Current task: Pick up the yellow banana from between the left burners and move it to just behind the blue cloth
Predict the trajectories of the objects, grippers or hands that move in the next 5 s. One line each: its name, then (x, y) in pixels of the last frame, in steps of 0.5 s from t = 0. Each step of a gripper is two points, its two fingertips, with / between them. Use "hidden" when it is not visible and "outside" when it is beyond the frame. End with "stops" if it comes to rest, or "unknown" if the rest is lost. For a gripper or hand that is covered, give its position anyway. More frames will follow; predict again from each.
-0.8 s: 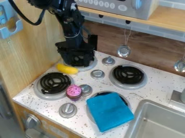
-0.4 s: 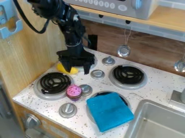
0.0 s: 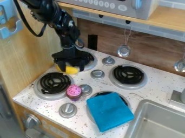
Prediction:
yellow banana: (67, 69) (67, 69) (67, 69) (67, 69) (67, 69) (67, 69) (67, 69) (67, 69) (71, 68) (80, 68) (89, 67)
black robot gripper: (64, 72)/(82, 71) (59, 70)/(76, 68) (56, 70)/(72, 67) (56, 72)/(70, 70) (54, 71)/(67, 67) (54, 71)/(66, 67) (56, 72)/(66, 66) (61, 72)/(68, 66) (65, 71)/(71, 66) (74, 70)/(80, 65) (82, 69)/(89, 64)

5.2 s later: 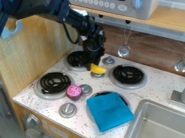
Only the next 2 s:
yellow banana: (95, 68) (108, 75) (119, 82) (120, 88) (119, 90)
black robot gripper: (89, 71)/(96, 65) (101, 77)/(108, 72) (111, 84)/(119, 78) (111, 90)/(119, 84) (108, 92)/(120, 85)

